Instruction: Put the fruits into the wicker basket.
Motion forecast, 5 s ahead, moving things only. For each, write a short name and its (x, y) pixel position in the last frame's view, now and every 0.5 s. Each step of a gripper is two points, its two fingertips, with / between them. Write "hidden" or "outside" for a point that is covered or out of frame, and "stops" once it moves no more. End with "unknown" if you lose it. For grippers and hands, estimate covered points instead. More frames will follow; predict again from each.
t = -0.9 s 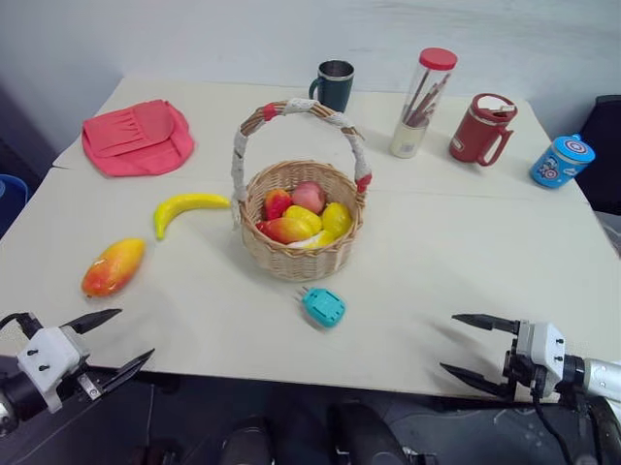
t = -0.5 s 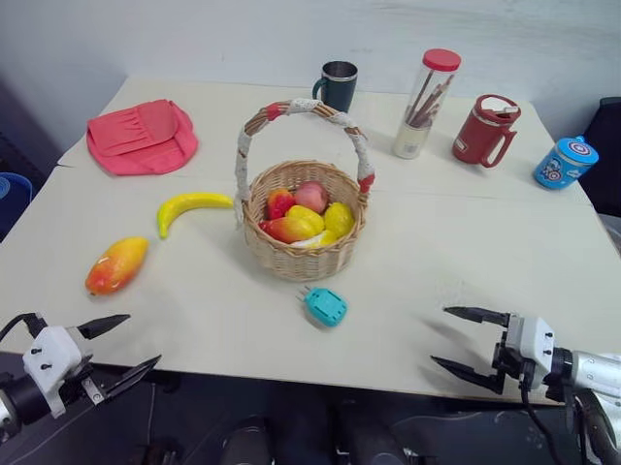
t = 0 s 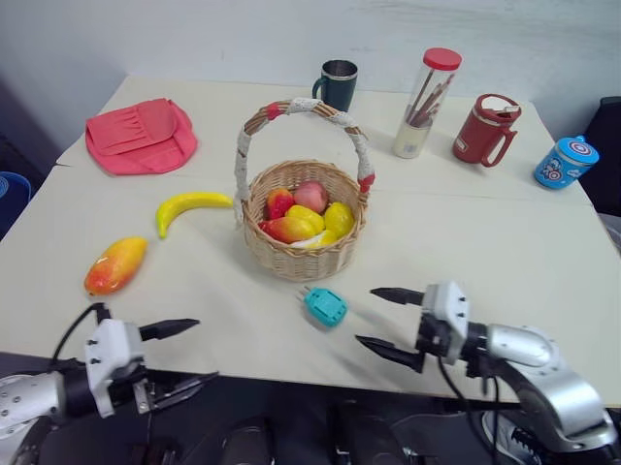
teal plug adapter: (325, 306) (322, 307) (374, 296) (488, 255) (511, 251) (510, 255) (508, 253) (508, 253) (512, 253) (509, 252) (514, 260)
orange-yellow mango: (116, 265) (112, 266) (112, 266) (107, 269) (107, 268) (108, 266) (105, 269) (127, 253) (247, 236) (313, 227) (322, 228)
yellow banana: (188, 205) (184, 204) (184, 203) (179, 205) (179, 205) (181, 205) (174, 206) (173, 204) (178, 203) (178, 204) (187, 204)
left gripper: (201, 322)/(219, 373) (217, 317)/(233, 368) (236, 302)/(253, 352) (257, 273)/(277, 323) (184, 261)/(213, 296) (87, 252)/(127, 270) (60, 249)/(101, 259) (113, 248)/(146, 276) (214, 206)/(245, 240) (225, 195)/(256, 230) (72, 257)/(113, 265)
right gripper: (369, 291)/(354, 336) (330, 291)/(317, 326) (368, 280)/(353, 308) (485, 243)/(459, 259) (460, 243)/(437, 274) (399, 254)/(383, 305) (364, 256)/(351, 317) (382, 235)/(360, 287) (401, 240)/(375, 283) (407, 245)/(380, 286) (387, 231)/(361, 284)

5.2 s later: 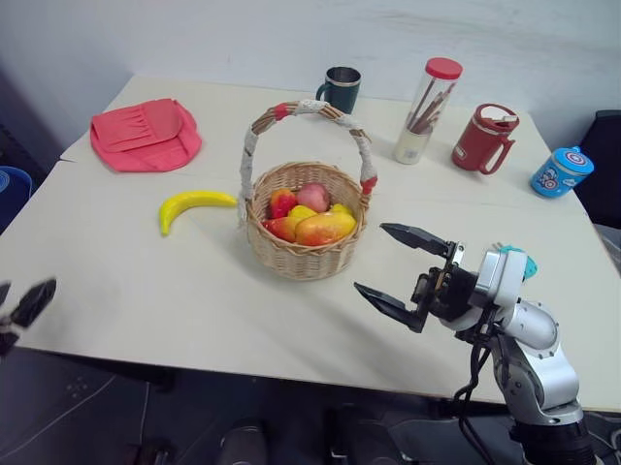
teal plug adapter: (516, 264) (517, 262) (519, 260) (519, 258) (511, 253) (507, 250) (505, 243) (506, 244) (506, 245) (503, 242) (500, 244)
orange-yellow mango: (325, 229) (324, 228) (324, 227) (322, 226) (317, 226) (313, 225) (314, 223) (348, 214) (383, 210) (417, 219) (414, 219)
yellow banana: (191, 203) (194, 212) (197, 222) (219, 217) (299, 171) (287, 201) (290, 198) (332, 183) (378, 176) (428, 196) (425, 198)
wicker basket: (307, 206) (306, 205) (305, 203) (303, 202) (297, 202) (292, 201) (295, 197) (342, 183) (391, 178) (435, 200) (432, 201)
left gripper: (11, 282)/(55, 279) (67, 241)/(98, 245) (117, 237)/(135, 247) (179, 225)/(185, 236) (257, 186)/(268, 192) (213, 187)/(237, 215) (153, 217)/(171, 264) (183, 224)/(197, 269) (211, 227)/(221, 269) (216, 228)/(226, 266) (164, 304)/(183, 340)
right gripper: (379, 225)/(353, 283) (384, 220)/(359, 276) (388, 216)/(364, 269) (390, 211)/(367, 262) (392, 201)/(370, 252) (405, 182)/(385, 228) (360, 156)/(351, 196) (408, 168)/(397, 189) (453, 186)/(440, 191) (478, 228)/(463, 242) (441, 301)/(436, 357)

